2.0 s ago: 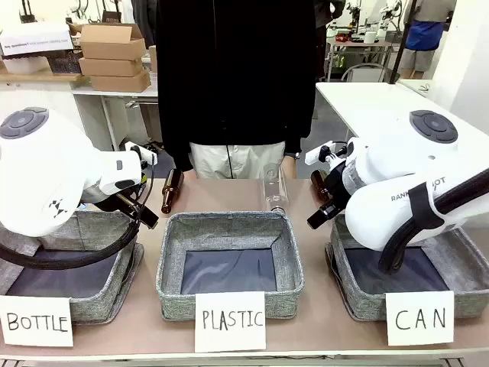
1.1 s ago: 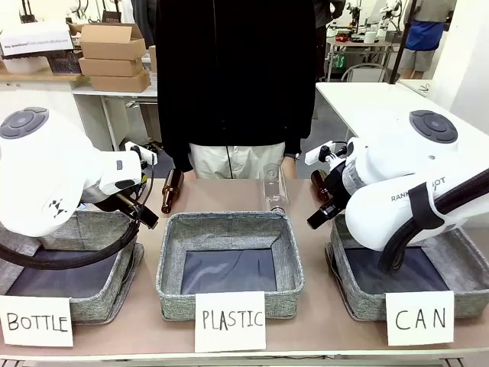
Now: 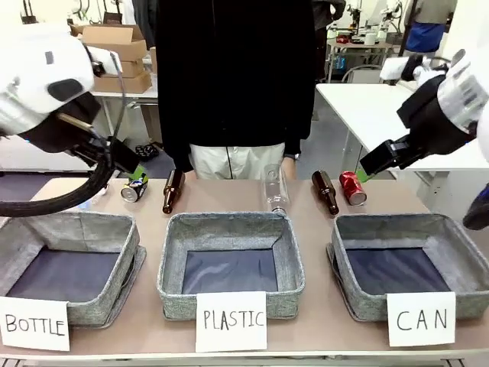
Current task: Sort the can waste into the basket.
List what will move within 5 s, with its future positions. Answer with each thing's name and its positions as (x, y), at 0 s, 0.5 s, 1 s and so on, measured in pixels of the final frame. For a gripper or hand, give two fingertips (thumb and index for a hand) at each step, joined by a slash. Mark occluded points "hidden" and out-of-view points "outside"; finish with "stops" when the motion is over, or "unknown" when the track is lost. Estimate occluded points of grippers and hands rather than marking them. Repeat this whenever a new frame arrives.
large clear plastic bottle: (274, 189) (274, 189) (274, 189) (274, 189) (260, 118) (246, 47) (225, 109) (219, 263) (231, 264) stops
hand on the left: (194, 184)/(189, 192) (194, 184)/(189, 192) (194, 184)/(188, 192) (193, 184)/(188, 192) (193, 184)/(188, 192) (193, 184)/(187, 192) (189, 183)/(184, 191) (186, 181)/(180, 190) (184, 182)/(177, 190) outside outside
hand on the right: (282, 181)/(288, 190) (282, 180)/(288, 189) (280, 168)/(292, 179) (278, 155)/(296, 170) (270, 94)/(268, 109) (263, 34)/(240, 47) (250, 102)/(222, 119) (228, 219)/(235, 243) (250, 168)/(256, 183) (277, 176)/(282, 183) (274, 176)/(279, 183)
robot's left gripper: (137, 176)/(97, 161) (132, 153)/(106, 155) outside/(12, 121) outside/(14, 123) outside/(8, 122) (7, 74)/(24, 121) (87, 95)/(73, 124) (116, 116)/(97, 138) (126, 140)/(103, 158) (142, 170)/(116, 181) (151, 184)/(124, 192)
robot's right gripper: (396, 164)/(359, 174) (386, 162)/(360, 152) (461, 156)/(477, 105) (460, 161)/(473, 111) stops

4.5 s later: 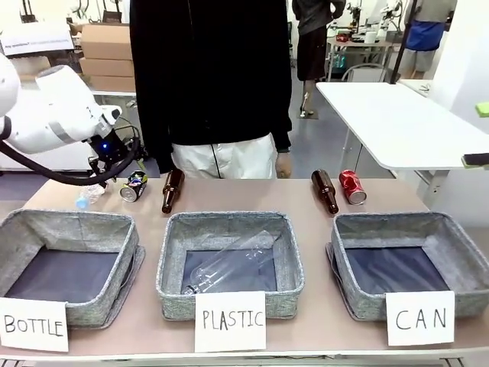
black and green can: (134, 187) (134, 187) (134, 187) (134, 185) (127, 175) (106, 171) (81, 197) (168, 181) (318, 184) (384, 205) (382, 212)
brown glass bottle: (324, 190) (324, 190) (324, 190) (324, 190) (324, 190) (307, 179) (266, 150) (231, 32) (233, 27) (231, 29) (229, 28)
hand on the left: outside outside outside (188, 183)/(182, 192) (189, 183)/(183, 192) (189, 183)/(183, 192) (189, 183)/(183, 192) (191, 182)/(185, 191) (203, 128)/(200, 138) (222, 37)/(228, 49) (226, 21)/(237, 33)
hand on the right: (277, 176)/(282, 183) (274, 176)/(279, 183) (270, 177)/(277, 183) (267, 177)/(272, 186) (285, 175)/(294, 183) (295, 164)/(309, 173) (256, 147)/(273, 161) (243, 30)/(228, 51) (243, 11)/(228, 35) (241, 10)/(229, 31) (245, 32)/(240, 49)
robot's left gripper: (142, 170)/(116, 181) (151, 184)/(124, 192) (140, 191)/(136, 192) (141, 191)/(135, 192) (145, 185)/(131, 188) (122, 168)/(106, 176) (105, 190)/(89, 200) (181, 173)/(167, 178) (328, 194)/(315, 191) (410, 225)/(395, 219) (411, 230)/(396, 224)
robot's right gripper: (463, 161)/(476, 112) (463, 161)/(477, 112) (463, 161)/(477, 112) (463, 161)/(477, 112) (463, 161)/(477, 112) (464, 161)/(477, 112) (463, 161)/(477, 112) outside outside outside outside

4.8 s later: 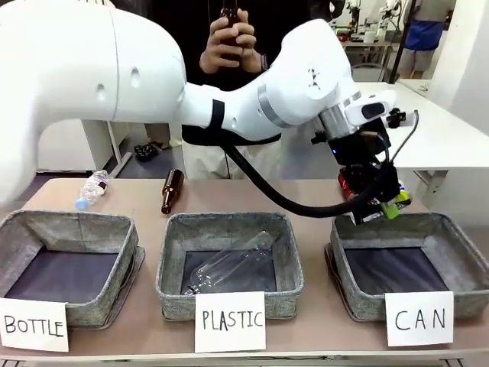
black and green can: (384, 205) (379, 222) (374, 240) (369, 257) stops
brown glass bottle: (230, 28) (227, 29) (223, 31) (220, 32) hidden hidden hidden (76, 274) stops
hand on the left: (227, 20)/(238, 31) (224, 23)/(235, 35) (220, 27)/(233, 39) (217, 30)/(230, 43) (228, 38)/(234, 50) (188, 107)/(182, 115) (149, 176)/(130, 179) (110, 245)/(78, 243) (132, 190)/(114, 196) (172, 161)/(165, 171) (177, 181)/(170, 189)
hand on the right: (241, 10)/(234, 28) (252, 66)/(249, 81) (264, 123)/(265, 134) (275, 179)/(280, 187) (276, 179)/(282, 187) (276, 178)/(282, 186) (276, 178)/(282, 184) (276, 177)/(282, 182) (272, 177)/(278, 184) (267, 176)/(273, 184) (268, 176)/(274, 183)
robot's left gripper: (398, 217)/(384, 212) (421, 238)/(393, 225) (417, 237)/(390, 224) (401, 220)/(371, 209) (296, 156)/(258, 168) (291, 153)/(254, 166) (283, 143)/(247, 162) (264, 144)/(230, 162) (241, 126)/(210, 146) stops

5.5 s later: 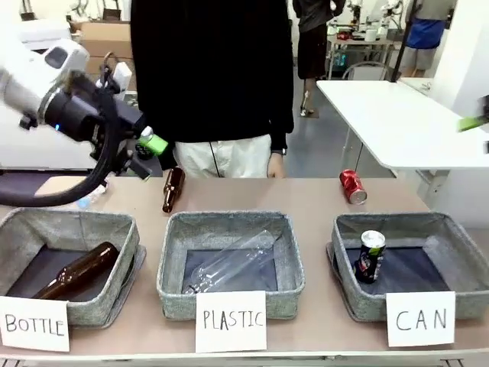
red can: (352, 187) (352, 187) (352, 187) (352, 187) (352, 187) (352, 187) (352, 188) (356, 180) (384, 183) (419, 211) (426, 222)
brown glass bottle: (172, 190) (172, 190) (172, 190) (203, 91) (203, 30) (82, 125) (55, 217) (53, 273) stops
hand on the left: (180, 181)/(172, 189) (194, 171)/(186, 172) (185, 190)/(158, 193) (204, 85)/(199, 89) (198, 22)/(205, 25) (93, 132)/(75, 128) (61, 212)/(32, 215) (109, 215)/(88, 223) (188, 166)/(184, 173) (180, 183)/(172, 193) (176, 183)/(168, 193)
robot's left gripper: (168, 151)/(155, 175) (159, 155)/(149, 179) stops
robot's right gripper: outside/(466, 128) (431, 168)/(401, 154) (393, 167)/(360, 159) (375, 179)/(345, 175) (372, 186)/(343, 182) (361, 197)/(343, 194) (359, 196)/(344, 194) (358, 196)/(344, 194) (386, 177)/(370, 173) (424, 234)/(408, 231) (427, 232)/(409, 228)

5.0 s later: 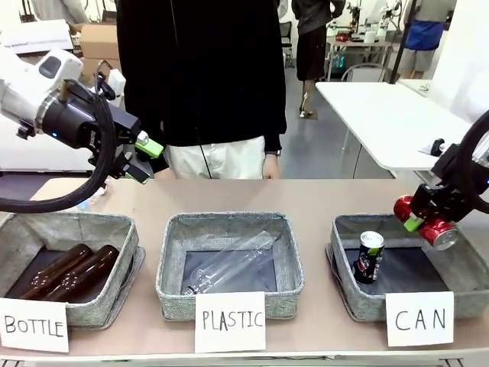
red can: (426, 222) (417, 239) (409, 255) (403, 268) stops
small plastic bottle with blue cap: (92, 190) (136, 159) (179, 129) (214, 95) (218, 45) (193, 208) (193, 261) stops
hand on the left: (176, 183)/(168, 193) (188, 151)/(184, 164) (200, 119)/(200, 135) (212, 90)/(212, 108) (227, 72)/(211, 88) (210, 205)/(180, 220) (201, 194)/(179, 215) (193, 184)/(178, 202) (186, 186)/(175, 197) (183, 186)/(175, 194) (188, 185)/(180, 193)
hand on the right: (264, 177)/(269, 185) (266, 178)/(272, 186) (269, 178)/(275, 187) (272, 179)/(278, 187) (273, 180)/(279, 188) (277, 177)/(282, 184) (276, 176)/(281, 183) (274, 176)/(280, 183) stops
robot's right gripper: (427, 232)/(409, 228) (433, 227)/(403, 220) (414, 201)/(397, 184) (423, 159)/(443, 124) (421, 171)/(426, 142) stops

